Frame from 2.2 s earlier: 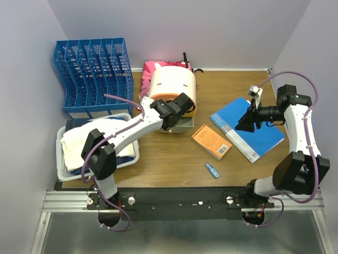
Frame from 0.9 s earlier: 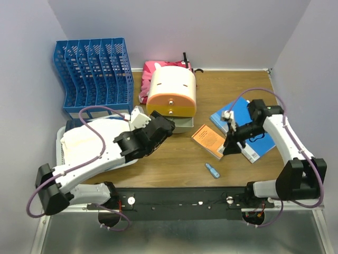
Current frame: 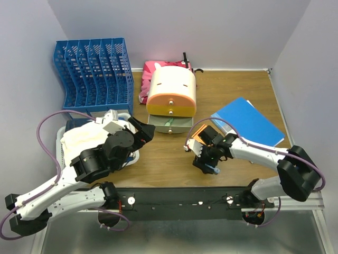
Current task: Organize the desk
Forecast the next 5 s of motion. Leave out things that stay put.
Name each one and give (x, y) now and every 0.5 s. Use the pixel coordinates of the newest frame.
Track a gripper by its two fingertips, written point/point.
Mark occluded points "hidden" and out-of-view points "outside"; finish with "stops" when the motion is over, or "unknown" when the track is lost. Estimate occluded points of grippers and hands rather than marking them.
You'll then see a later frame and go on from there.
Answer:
small light blue correction tape: (212, 168) (213, 168) (201, 151) (182, 126) hidden hidden hidden hidden hidden hidden hidden
grey-green drawer: (171, 124) (171, 124) (171, 124) (171, 124) (171, 124) (171, 124) (171, 124) (170, 124) (169, 120) (173, 111) (174, 109)
cream rounded drawer cabinet: (172, 93) (172, 93) (172, 93) (172, 93) (172, 93) (172, 93) (172, 93) (172, 92) (172, 91) (174, 88) (175, 86)
robot's left gripper: (139, 135)/(154, 127) (141, 134)/(156, 127) (141, 134)/(157, 128) (142, 142)/(158, 136) (144, 141)/(159, 135) (151, 141)/(166, 136) (158, 143)/(172, 139) (167, 135)/(167, 135) (164, 125)/(164, 125) (166, 115)/(168, 113) (168, 114)/(171, 112)
robot's right gripper: (204, 172)/(207, 160) (208, 169)/(210, 162) (201, 157)/(201, 157) (174, 120)/(174, 119) (173, 117)/(173, 116) (175, 123)/(176, 113) (180, 131)/(181, 124) (200, 130)/(201, 126) (211, 129)/(213, 125) (214, 128)/(216, 125) (214, 129)/(216, 125)

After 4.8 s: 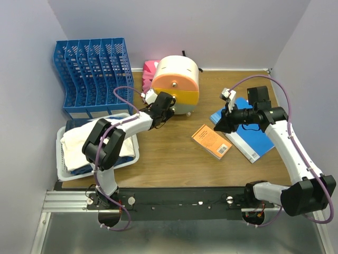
orange paperback book: (212, 142) (212, 142) (212, 142) (212, 142) (212, 142) (211, 141) (203, 149) (198, 156) stops
robot's left gripper: (168, 114)/(171, 112) (166, 118)/(168, 116) (160, 120)/(165, 116) (145, 126)/(159, 118) (133, 126)/(148, 118) (152, 131)/(164, 125) (175, 145)/(188, 137) (173, 146)/(184, 136) (181, 155)/(193, 145) (184, 152)/(194, 143) (183, 155)/(195, 145)
robot's right gripper: (214, 128)/(216, 125) (215, 130)/(216, 126) (214, 132)/(216, 128) (215, 145)/(219, 138) (210, 155)/(217, 144) (212, 148)/(212, 147) (205, 147)/(205, 147) (202, 149)/(202, 149) (200, 149)/(200, 149) (202, 152)/(202, 152) (201, 152)/(201, 152)

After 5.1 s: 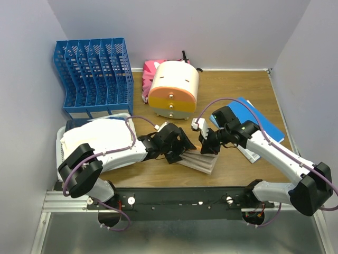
orange paperback book: (198, 158) (196, 157) (195, 157) (185, 153) (151, 123) (104, 81) (93, 67) (102, 66) (110, 75) (113, 83) (113, 83)
robot's left gripper: (182, 158)/(195, 148) (183, 159)/(197, 149) (183, 154)/(193, 147) (184, 143)/(184, 143) (146, 117)/(146, 117) (98, 76)/(98, 76) (103, 64)/(103, 64) (108, 64)/(108, 64) (101, 67)/(114, 67) (86, 67)/(106, 61) (104, 101)/(120, 93)
robot's right gripper: (201, 152)/(201, 152) (200, 151)/(200, 151) (200, 151)/(200, 151) (200, 159)/(202, 147) (205, 148)/(206, 129) (206, 146)/(209, 128) (205, 144)/(209, 126) (206, 142)/(210, 125) (207, 138)/(211, 122) (214, 126)/(224, 112) (230, 127)/(245, 119)

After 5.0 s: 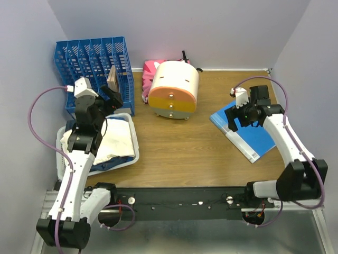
blue clip file folder: (247, 130) (247, 130) (247, 130) (246, 127) (246, 126) (246, 126) (243, 129) (232, 142) (227, 150) (224, 153) (224, 153)
robot's left gripper: (104, 101)/(120, 93) (145, 126)/(159, 121) (164, 133)/(178, 129) (182, 143)/(197, 139) (199, 147)/(213, 141) (202, 148)/(216, 142) (200, 152)/(214, 147) (203, 155)/(216, 150) (204, 158)/(214, 149) (199, 165)/(211, 156) (204, 164)/(214, 155)
robot's right gripper: (230, 127)/(245, 119) (236, 147)/(248, 138) (239, 152)/(246, 144) (245, 145)/(245, 145) (236, 140)/(237, 139) (249, 109)/(262, 110) (248, 107)/(256, 108) (239, 125)/(242, 127) (235, 131)/(238, 133) (232, 132)/(236, 134) (232, 134)/(234, 136)

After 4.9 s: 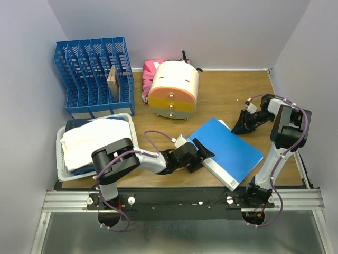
blue clip file folder: (224, 153) (224, 153) (223, 151) (217, 147) (212, 145) (211, 147) (198, 129) (173, 87) (126, 55) (105, 49) (109, 46)
robot's left gripper: (202, 164)/(213, 155) (204, 163)/(214, 157) (203, 160)/(213, 157) (202, 143)/(212, 141) (201, 139)/(209, 135) (203, 144)/(203, 144) (196, 138)/(197, 138) (168, 93)/(170, 94) (112, 48)/(115, 48) (101, 52)/(103, 52) (109, 48)/(111, 48)
robot's right gripper: (231, 134)/(234, 135) (231, 135)/(233, 136) (230, 133)/(232, 134) (227, 135)/(230, 136) (224, 142)/(226, 143) (224, 143)/(227, 144) (231, 133)/(237, 132) (233, 132)/(238, 130) (233, 134)/(238, 131) stops

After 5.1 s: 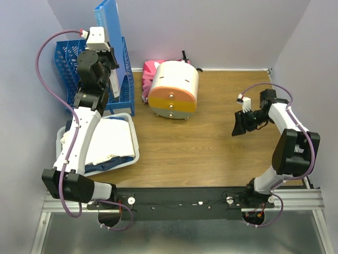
blue clip file folder: (111, 46) (115, 47) (118, 57) (119, 60) (120, 62) (118, 61) (121, 56) (121, 59) (123, 66) (123, 69) (123, 69)
robot's left gripper: (109, 47)/(111, 47) (113, 49)/(115, 49) (118, 61)/(120, 61) (112, 54)/(126, 54) (117, 46)/(120, 46) (116, 48)/(116, 48) (117, 47)/(117, 47) (118, 51)/(118, 51) (108, 56)/(124, 55) (93, 66)/(114, 61) (97, 113)/(115, 108)
robot's right gripper: (232, 135)/(238, 132) (232, 133)/(238, 131) (233, 132)/(239, 130) (233, 132)/(238, 130) (232, 132)/(238, 130) (232, 131)/(237, 129) (232, 131)/(237, 129) (232, 131)/(237, 129) (232, 131)/(238, 128) (243, 103)/(258, 97) (259, 77)/(280, 75)

